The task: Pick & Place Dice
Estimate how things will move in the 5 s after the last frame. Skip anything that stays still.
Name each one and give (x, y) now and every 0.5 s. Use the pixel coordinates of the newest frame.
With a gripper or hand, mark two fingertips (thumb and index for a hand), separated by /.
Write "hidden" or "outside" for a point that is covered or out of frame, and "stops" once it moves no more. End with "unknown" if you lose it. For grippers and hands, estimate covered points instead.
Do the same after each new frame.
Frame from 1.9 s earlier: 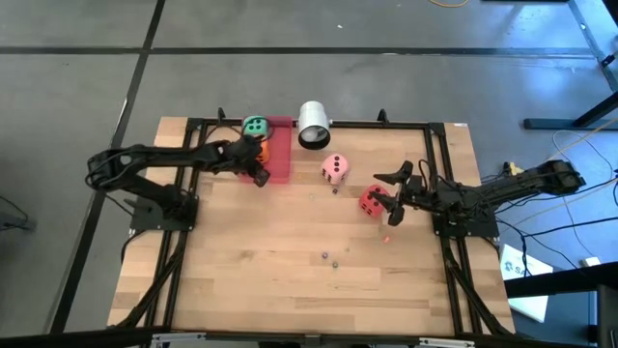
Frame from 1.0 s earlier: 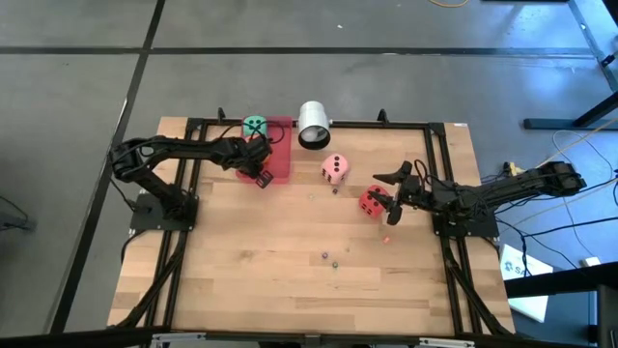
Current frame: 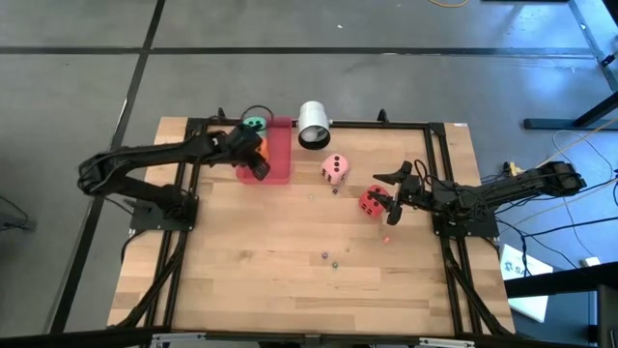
robot's left gripper: (265, 161)/(269, 166) (267, 161)/(271, 166) (285, 178)/(287, 186) (275, 150)/(278, 157) (278, 144)/(280, 150) (269, 144)/(271, 150) (281, 142)/(283, 149) (291, 167)/(292, 174) (300, 190)/(300, 198) (297, 204)/(297, 211) (297, 204)/(297, 212)
robot's right gripper: (368, 191)/(373, 176) (368, 191)/(373, 176) (370, 198)/(370, 182) (368, 190)/(371, 174) (367, 186)/(372, 171) (367, 185)/(372, 170) (367, 185)/(371, 170) (365, 196)/(367, 180) (371, 207)/(374, 191) (384, 208)/(389, 194) (385, 210)/(391, 196)

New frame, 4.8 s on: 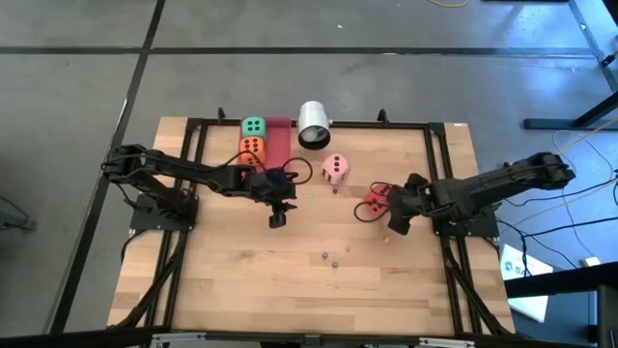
large red die: (378, 200) (352, 205) (336, 207) (334, 207) (325, 209) (322, 209) (322, 209) (322, 209) (322, 209) (323, 209) (318, 206)
robot's left gripper: (298, 204)/(298, 212) (297, 204)/(297, 212) (296, 204)/(296, 212) (297, 205)/(297, 213) (297, 206)/(297, 213) (302, 211)/(301, 220) (313, 214)/(311, 229) (328, 219)/(327, 235) (325, 218)/(325, 233) (322, 212)/(321, 227) (314, 204)/(313, 217)
robot's right gripper: (391, 211)/(398, 197) (364, 219)/(367, 203) (347, 225)/(348, 209) (356, 215)/(359, 199) (336, 221)/(337, 206) (341, 215)/(343, 198) (349, 211)/(354, 195) (366, 213)/(373, 198) (372, 221)/(379, 205) stops

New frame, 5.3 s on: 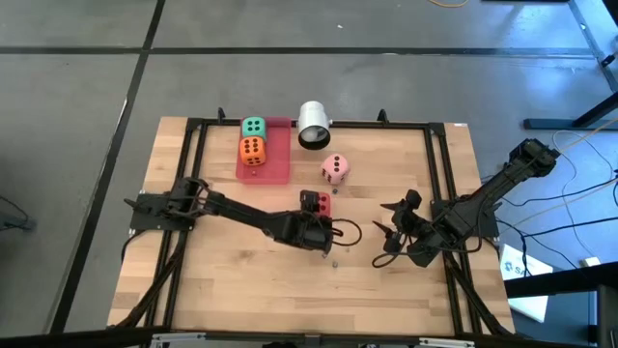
large red die: (318, 206) (317, 206) (315, 205) (312, 203) (305, 193) (289, 167) (278, 141) (276, 130) stops
hand on the left: outside outside outside outside outside outside outside (232, 345)/(225, 336) (230, 346)/(226, 331) (231, 345)/(231, 325) (232, 343)/(232, 323)
robot's left gripper: (309, 207)/(308, 218) (307, 213)/(307, 216) (310, 211)/(309, 214) (311, 206)/(311, 209) (307, 198)/(307, 200) (284, 163)/(284, 163) (278, 136)/(278, 136) (277, 127)/(277, 127) stops
robot's right gripper: (373, 221)/(381, 206) (373, 221)/(381, 206) (373, 221)/(381, 206) (373, 220)/(381, 205) (373, 219)/(381, 204) (373, 216)/(382, 201) (373, 213)/(382, 198) (372, 208)/(382, 194) stops

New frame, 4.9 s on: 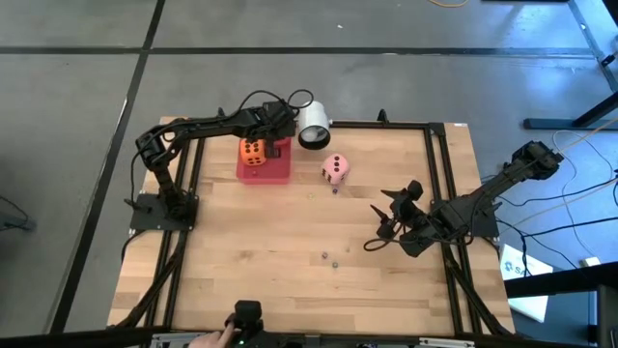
hand on the left: (231, 345)/(232, 323) (238, 330)/(231, 321) (229, 342)/(230, 320) outside outside outside (230, 345)/(231, 329) (230, 345)/(231, 328) (233, 345)/(233, 331) outside outside
robot's left gripper: (277, 127)/(277, 127) (277, 125)/(277, 130) (276, 122)/(277, 132) (275, 126)/(276, 135) (277, 144)/(277, 146) (276, 141)/(276, 144) (276, 140)/(277, 143) (274, 138)/(275, 141) (275, 137)/(276, 140) (278, 136)/(279, 139) (277, 159)/(278, 164)

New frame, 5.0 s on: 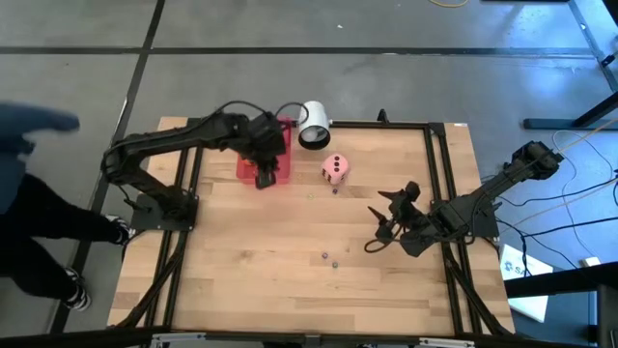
robot's left gripper: (277, 159)/(278, 164) (281, 193)/(282, 204) (294, 195)/(295, 206) (301, 177)/(301, 187) (302, 171)/(302, 180) (300, 166)/(301, 175) (300, 167)/(300, 176) (301, 167)/(301, 176) (301, 167)/(301, 177) (301, 170)/(300, 179) (298, 174)/(298, 178)
robot's right gripper: (369, 207)/(379, 193) (362, 219)/(369, 204) (357, 224)/(364, 209) (355, 223)/(362, 207) (355, 220)/(362, 205) (354, 214)/(362, 199) stops

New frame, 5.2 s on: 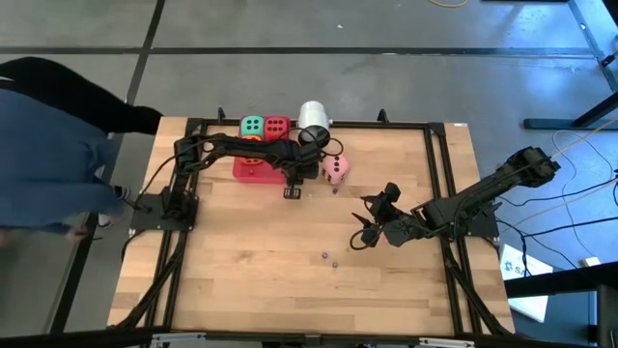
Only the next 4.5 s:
robot's left gripper: (299, 176)/(299, 177) (302, 175)/(302, 176) (303, 172)/(303, 173) (290, 168)/(290, 169) (282, 185)/(282, 186) (287, 192)/(287, 193) (294, 195)/(294, 196) stops
robot's right gripper: (353, 213)/(361, 198) (353, 213)/(361, 198) (353, 213)/(361, 199) (349, 216)/(356, 201) (337, 220)/(342, 204) (312, 211)/(313, 200) (300, 205)/(297, 196) stops

